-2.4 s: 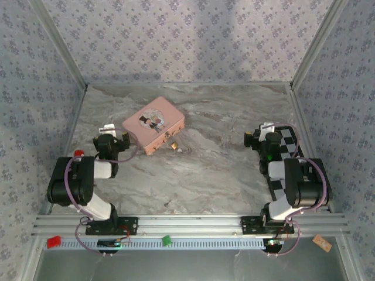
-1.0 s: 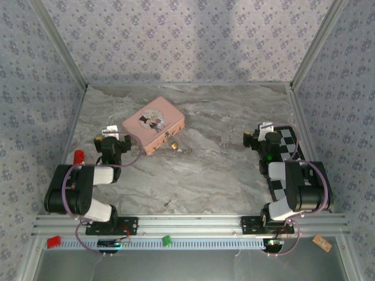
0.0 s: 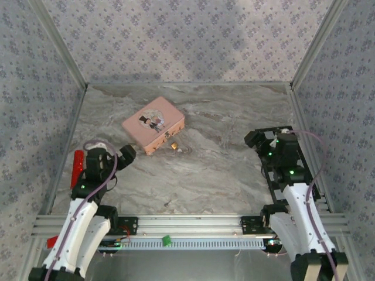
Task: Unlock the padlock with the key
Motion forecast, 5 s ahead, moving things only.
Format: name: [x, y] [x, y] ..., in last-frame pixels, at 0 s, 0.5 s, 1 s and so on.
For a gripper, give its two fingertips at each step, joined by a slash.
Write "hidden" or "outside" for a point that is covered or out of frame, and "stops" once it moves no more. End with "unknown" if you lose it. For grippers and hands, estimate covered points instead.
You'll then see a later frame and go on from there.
small metal key: [167, 203] [167, 203] hidden [167, 203] [167, 203] [167, 203] hidden hidden [193, 145] [188, 140] [181, 140]
robot's left gripper: [115, 159]/[131, 149] [120, 161]/[137, 154] [106, 164]/[125, 157] [98, 169]/[117, 160] [98, 170]/[117, 160] [97, 170]/[117, 160] [97, 169]/[117, 160] [126, 161]/[143, 157] [152, 152]/[165, 154] [171, 146]/[181, 143] [174, 149]/[179, 134]
robot's right gripper: [248, 136]/[261, 149] [198, 169]/[216, 171] [166, 197]/[180, 189] [163, 203]/[170, 199] [165, 205]/[169, 202] [165, 206]/[169, 203] [169, 201]/[169, 201] [184, 161]/[184, 161] [193, 144]/[194, 144] [191, 139]/[191, 139] [184, 137]/[184, 137]

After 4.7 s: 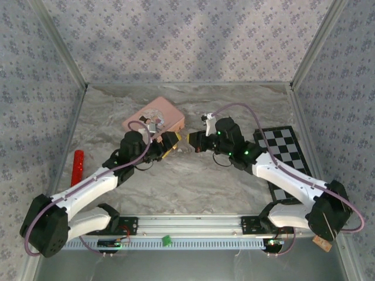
small metal key: [186, 138] [178, 142] [175, 144] [172, 146] [171, 147] [171, 148] [170, 148] [176, 147] [183, 145] [180, 145] [181, 140]
robot's left gripper: [171, 148]/[180, 138] [175, 149]/[178, 134] [174, 148]/[176, 132] [168, 146]/[170, 132] [168, 145]/[170, 135] [167, 144]/[169, 137] [167, 142]/[168, 139] [166, 143]/[166, 143] [164, 130]/[164, 130] [176, 127]/[176, 127] [179, 127]/[179, 127]
robot's right gripper: [188, 136]/[188, 136] [178, 139]/[178, 139] [172, 144]/[172, 144] [173, 144]/[173, 144] [171, 146]/[172, 146] [173, 148]/[173, 148] [172, 148]/[173, 148] [173, 148]/[174, 147] [188, 146]/[199, 146] [182, 145]/[189, 143] [185, 141]/[188, 138]

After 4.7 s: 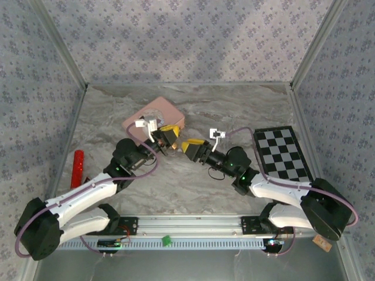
small metal key: [180, 142] [182, 139] [181, 136] [181, 135] [181, 135] [187, 139] [196, 145] [200, 148] [202, 150] [204, 151] [206, 152]
robot's left gripper: [178, 127]/[178, 127] [180, 128]/[180, 128] [180, 128]/[180, 128] [181, 128]/[181, 128] [181, 128]/[181, 128] [170, 128]/[176, 130] [153, 137]/[164, 135] [160, 158]/[171, 154] [168, 150]/[176, 147] [171, 144]/[177, 142] [175, 143]/[176, 142]
robot's right gripper: [183, 143]/[188, 141] [185, 141]/[187, 138] [184, 137]/[184, 135] [182, 136]/[182, 135] [182, 135]/[182, 135] [189, 138]/[189, 138] [199, 143]/[200, 143] [203, 146]/[203, 146] [207, 149]/[207, 149] [210, 150]/[210, 150] [210, 151]/[210, 151]

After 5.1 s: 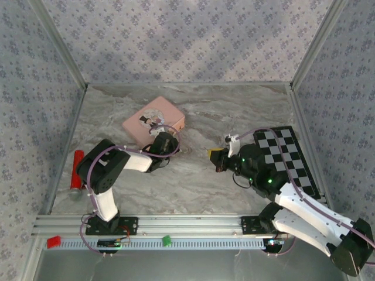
small metal key: [206, 152] [200, 158] [193, 164] [184, 168] [179, 166] [178, 164] [177, 162] [176, 160] stops
robot's left gripper: [175, 143]/[176, 142] [172, 150]/[174, 149] [170, 156]/[171, 155] [169, 157]/[170, 155] [170, 154]/[171, 153] stops
robot's right gripper: [209, 151]/[210, 151] [203, 156]/[203, 156] [196, 164]/[196, 164] [186, 169]/[186, 169] [182, 168]/[182, 168] [179, 164]/[179, 164] [179, 162]/[179, 163] [178, 161]/[178, 161] stops

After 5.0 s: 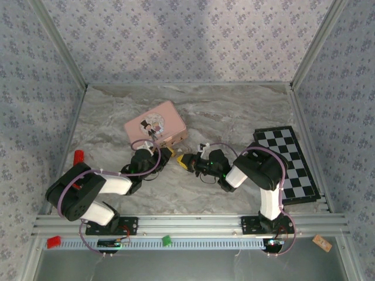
pink toy suitcase: [156, 129] [156, 128] [156, 127] [158, 128] [159, 129] [161, 131] stops
robot's right gripper: [178, 159]/[178, 159] [178, 158]/[178, 158] [178, 157]/[178, 157] [178, 156]/[178, 156] [178, 155]/[179, 156] [182, 157]/[183, 162] [180, 163]/[180, 164] [180, 162]/[180, 163] [181, 162]/[181, 162] [183, 160]/[183, 160] [184, 159]/[185, 163]

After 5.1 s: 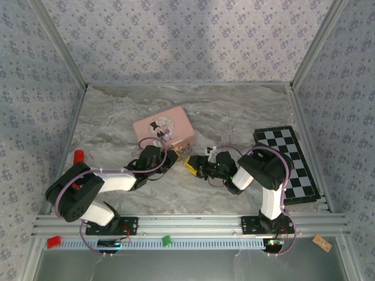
small metal key: [183, 160] [179, 156] [178, 158] [177, 159] [176, 160] [173, 161] [172, 161] [172, 161] [172, 161] [172, 160] hidden
brass padlock: [177, 153] [175, 152] [173, 155] [170, 158] stops
robot's left gripper: [177, 156]/[178, 155] [175, 155]/[176, 154] [170, 159]/[171, 157] [170, 159]/[171, 158] [169, 161]/[169, 159] [168, 161]/[169, 159] [169, 161]/[169, 159] [169, 161]/[170, 159] stops
robot's right gripper: [185, 161]/[187, 165] [180, 157]/[187, 158] [182, 174]/[190, 165] [175, 171]/[181, 162] [173, 168]/[177, 163] [173, 167]/[175, 164] stops

